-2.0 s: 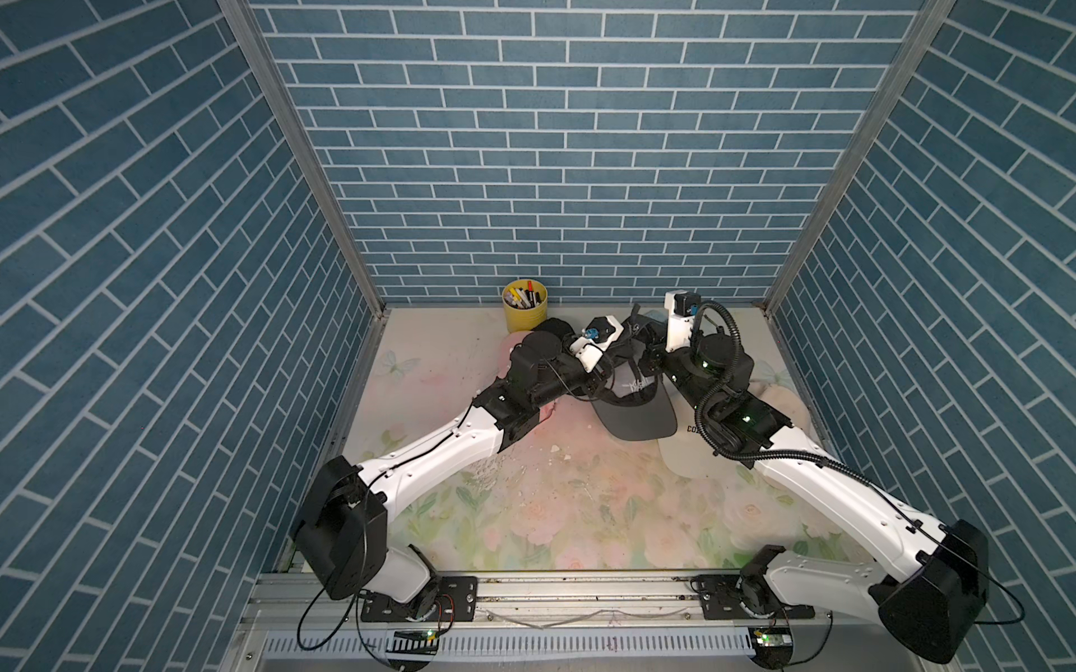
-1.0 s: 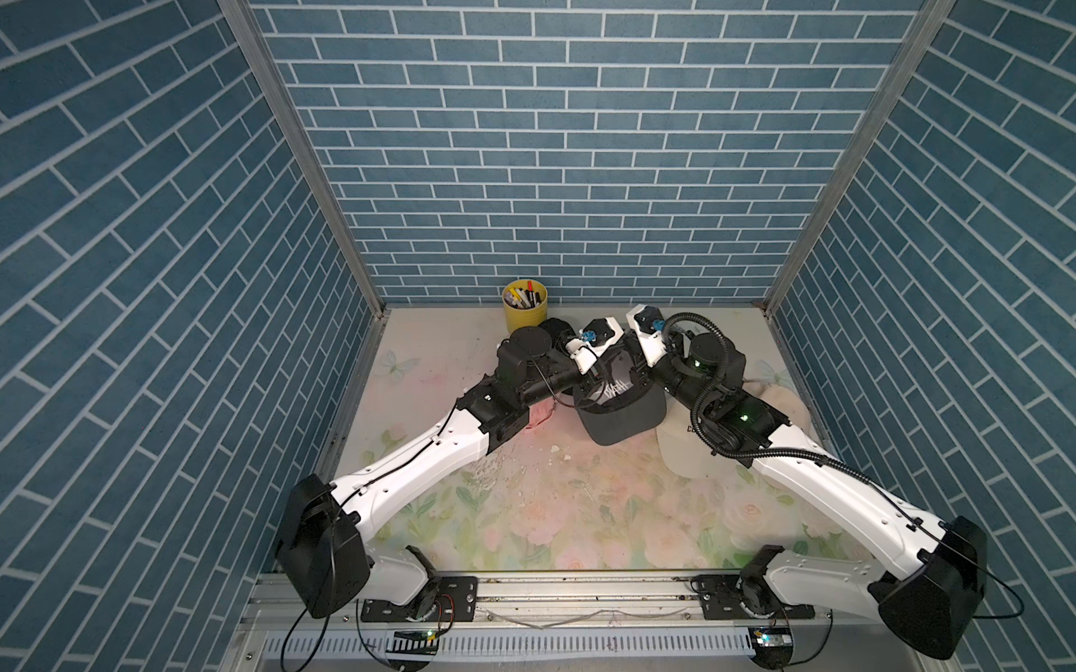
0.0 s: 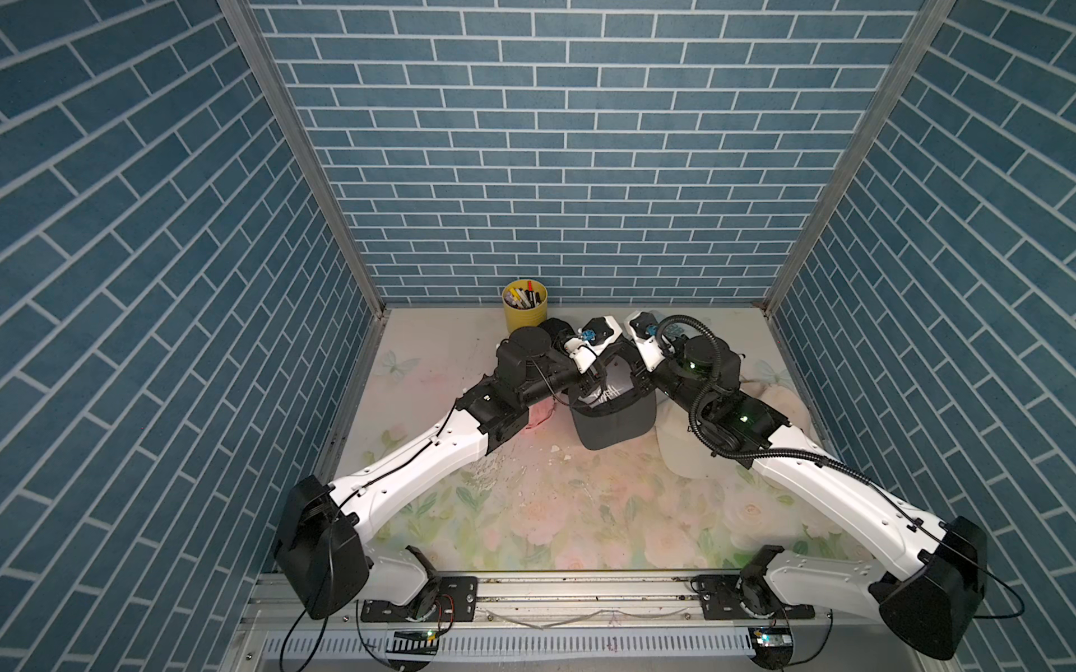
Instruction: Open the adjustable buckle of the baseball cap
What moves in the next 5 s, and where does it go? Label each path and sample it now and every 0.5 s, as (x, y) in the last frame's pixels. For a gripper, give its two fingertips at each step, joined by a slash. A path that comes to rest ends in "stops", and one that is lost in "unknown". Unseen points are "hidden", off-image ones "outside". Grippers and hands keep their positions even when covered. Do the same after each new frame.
dark gray baseball cap: (614, 391) (616, 389) (622, 379) (633, 364) (633, 353) (649, 366) (657, 370) (662, 373) (650, 406) (636, 421) (625, 431)
robot's left gripper: (620, 343)/(621, 344) (620, 343)/(620, 344) (605, 347)/(606, 347) (566, 328)/(590, 346) (590, 336)/(617, 359) (623, 377)/(650, 402) (631, 376)/(657, 399) (651, 376)/(652, 377) (631, 420)/(632, 422) (622, 427)/(623, 427) (608, 444)/(610, 441)
robot's right gripper: (619, 343)/(628, 336) (626, 341)/(628, 340) (645, 327)/(647, 326) (644, 317)/(646, 316) (655, 292)/(657, 292) (664, 293)/(666, 293) (669, 292)/(671, 293) (663, 293)/(673, 296) (668, 301)/(714, 309) (671, 317)/(721, 320) (677, 332)/(728, 334)

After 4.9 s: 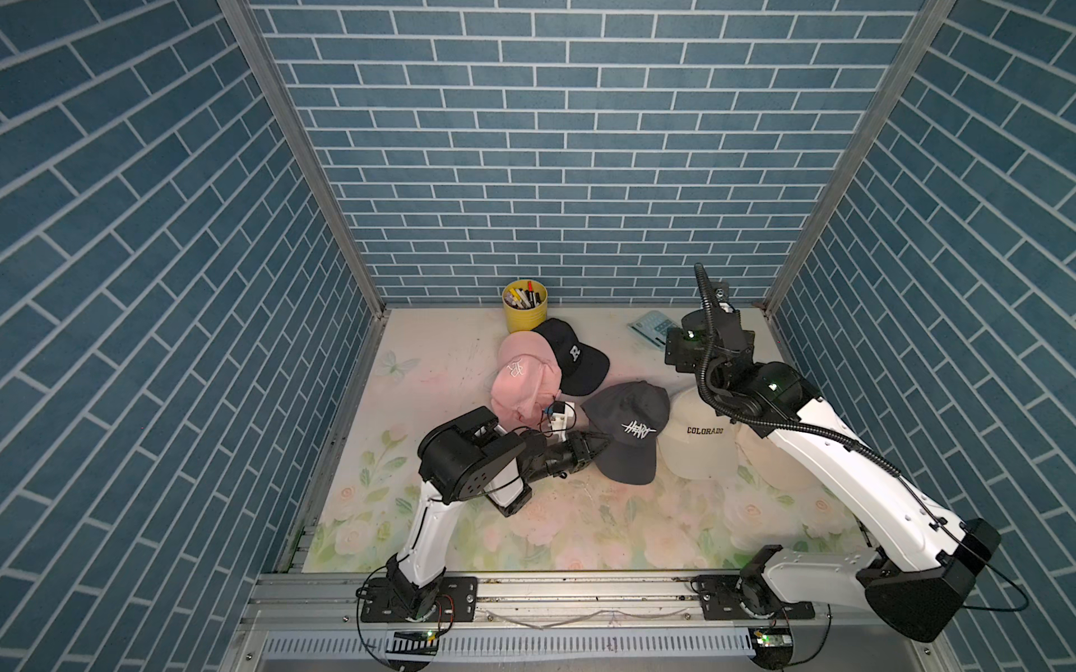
pink baseball cap: (526, 381) (526, 381) (526, 381) (526, 381) (526, 381) (526, 381) (526, 381) (511, 385) (501, 386) stops
robot's left gripper: (611, 441)/(612, 439) (607, 452)/(617, 442) (597, 465)/(624, 463) (588, 464)/(620, 472) (557, 433)/(591, 442) (478, 355)/(511, 350) (477, 353)/(506, 345) (474, 342)/(501, 337) (476, 342)/(503, 339) (465, 334)/(494, 334) (473, 380)/(502, 380)
robot's right gripper: (679, 330)/(730, 333) (671, 334)/(721, 335) (664, 340)/(713, 340) (665, 343)/(712, 344) (642, 338)/(684, 333) (578, 340)/(605, 332) (549, 360)/(563, 357) (531, 373)/(544, 371) (523, 363)/(524, 364) (524, 370)/(531, 372) (529, 387)/(543, 385)

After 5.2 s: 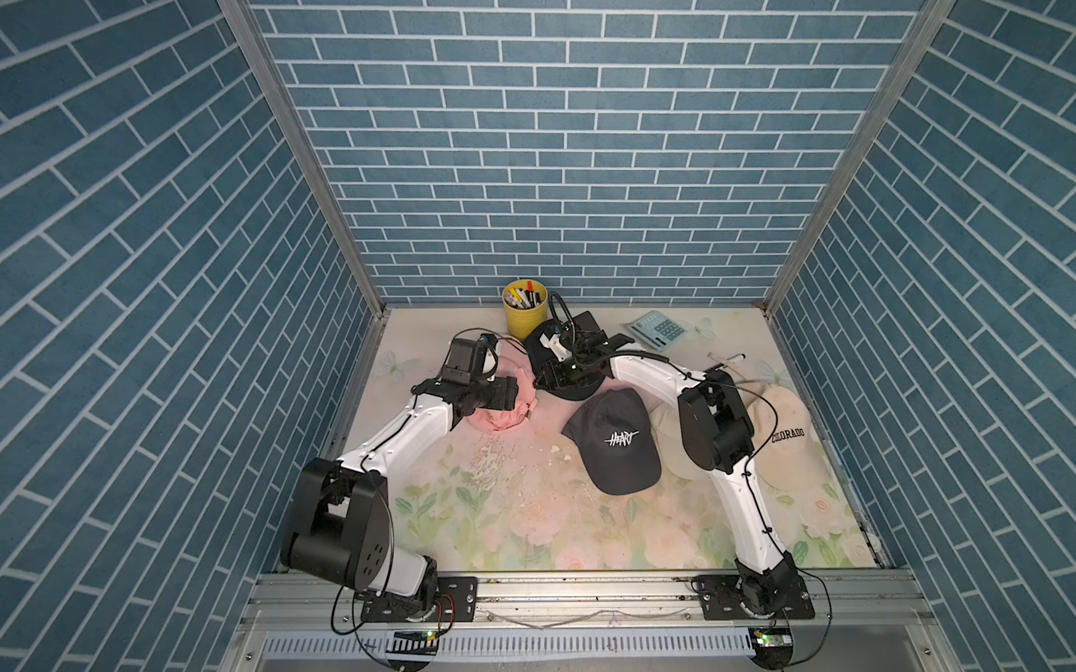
pink baseball cap: (501, 388) (500, 389) (505, 383) (531, 363) (550, 369) (560, 375) (558, 382) (555, 388) (555, 389) (554, 389) (556, 374)
robot's left gripper: (485, 386)/(516, 390) (491, 387)/(510, 390) (498, 379)/(501, 380) (519, 349)/(521, 350) (539, 348)/(540, 349) (546, 355)/(547, 356) (549, 360)/(550, 361) (552, 367)/(553, 367) (555, 363)/(556, 363) (553, 361)/(554, 361) (519, 315)/(542, 321)
robot's right gripper: (535, 385)/(549, 382) (553, 373)/(567, 368) (557, 379)/(568, 370) (569, 375)/(577, 359) (579, 364)/(589, 345) (572, 351)/(584, 332) (574, 356)/(586, 336) (560, 378)/(575, 340) (563, 383)/(573, 347) (567, 362)/(567, 360) (574, 350)/(575, 348)

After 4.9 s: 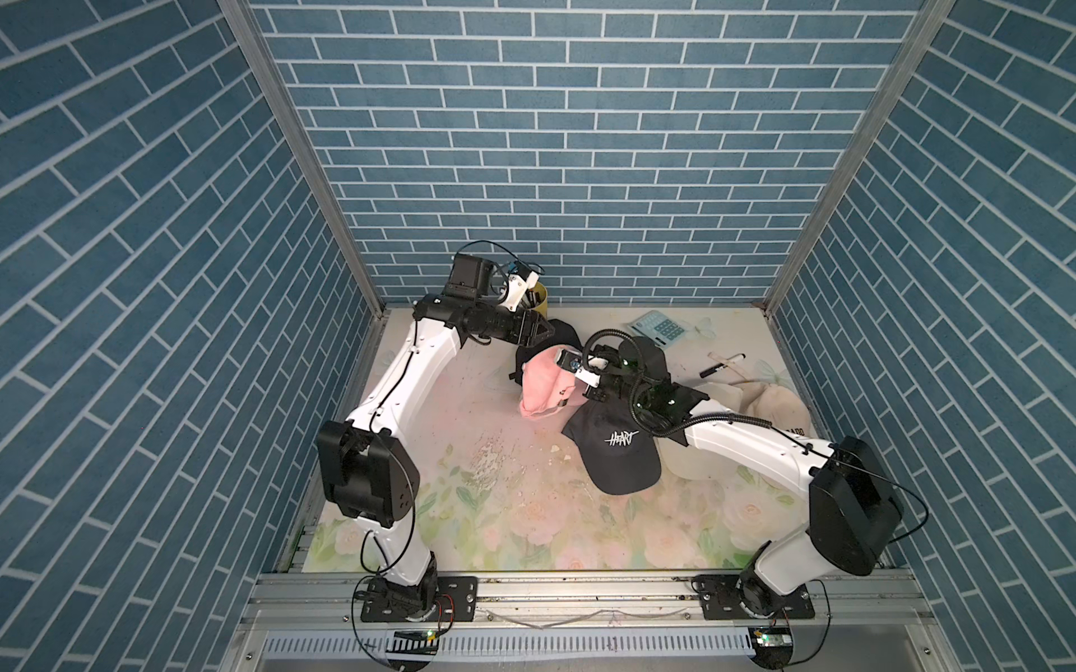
pink baseball cap: (553, 381) (567, 346) (580, 334) (579, 342) (575, 354) (571, 363) (568, 363) (573, 365) (586, 367) (592, 377) (590, 382)
robot's left gripper: (533, 325)/(553, 331) (482, 303)/(517, 315) (540, 329)/(575, 359) (532, 303)/(569, 328) (530, 296)/(550, 310) (551, 300)/(552, 300) (557, 301)/(557, 302) (555, 309)/(556, 309) (544, 311)/(564, 326) (554, 307)/(568, 327) (574, 324)/(583, 345)
robot's right gripper: (571, 358)/(572, 357) (590, 321)/(591, 320) (606, 308)/(608, 308) (600, 318)/(602, 318) (593, 323)/(594, 323) (581, 337)/(593, 331) (566, 324)/(576, 316) (577, 311)/(581, 308) (582, 313)/(583, 312) (579, 331)/(579, 329) (573, 338)/(574, 337)

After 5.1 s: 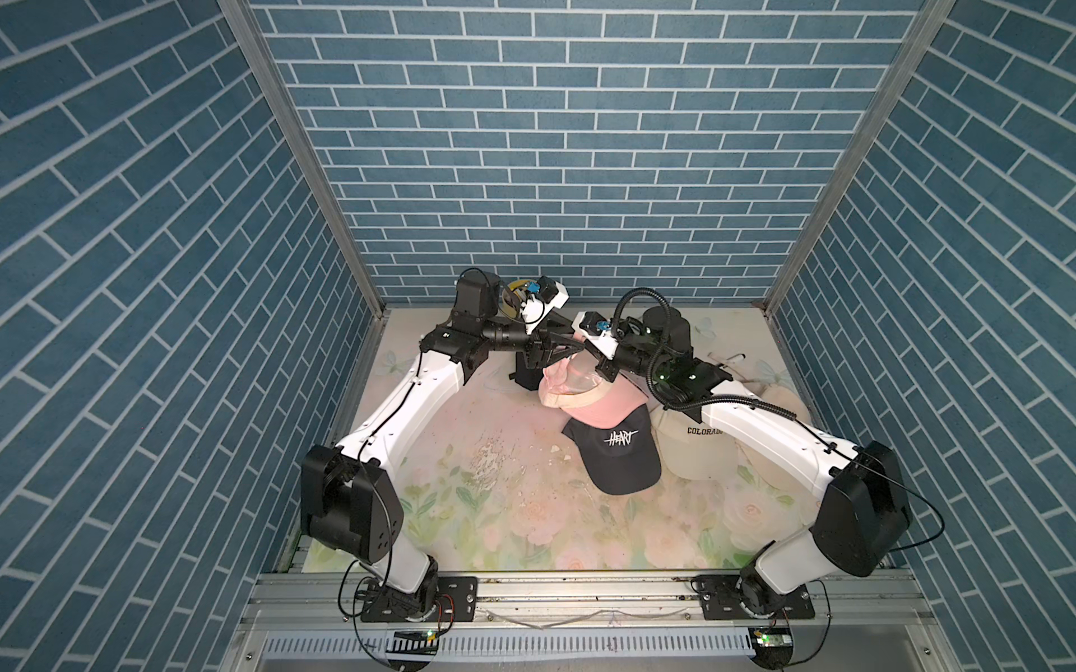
pink baseball cap: (590, 383) (591, 383) (594, 376) (600, 363) (618, 338) (613, 341) (603, 350) (590, 352) stops
robot's left gripper: (576, 327)/(583, 346) (582, 337)/(582, 338) (577, 329)/(577, 330) (562, 323)/(562, 324) (529, 286)/(555, 305) (567, 300)/(597, 322) (574, 291)/(601, 305) (584, 293)/(585, 294) (587, 295)/(589, 296) (592, 290)/(594, 291) (596, 291)/(597, 292)
robot's right gripper: (573, 338)/(574, 337) (574, 338)/(575, 336) (584, 326)/(585, 325) (595, 313)/(596, 312) (612, 287)/(613, 287) (611, 284)/(612, 283) (603, 292)/(604, 292) (603, 301)/(604, 300) (588, 310)/(600, 301) (593, 303)/(602, 297) (593, 297)/(600, 292)

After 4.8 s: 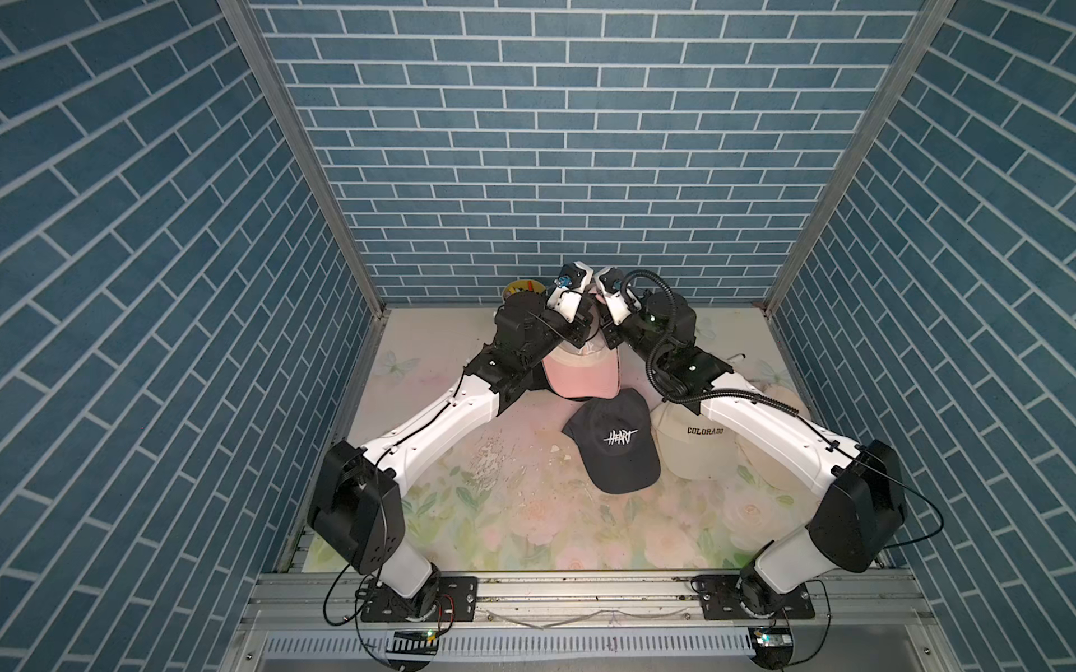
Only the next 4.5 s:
robot's left gripper: (595, 292)/(597, 293) (595, 291)/(597, 292) (593, 300)/(595, 301) (592, 310)/(593, 311) (587, 312)/(589, 312) (579, 298)/(580, 299) (580, 300)/(582, 301) (586, 300)/(587, 301) (586, 305)/(587, 306) (582, 312)/(583, 313)

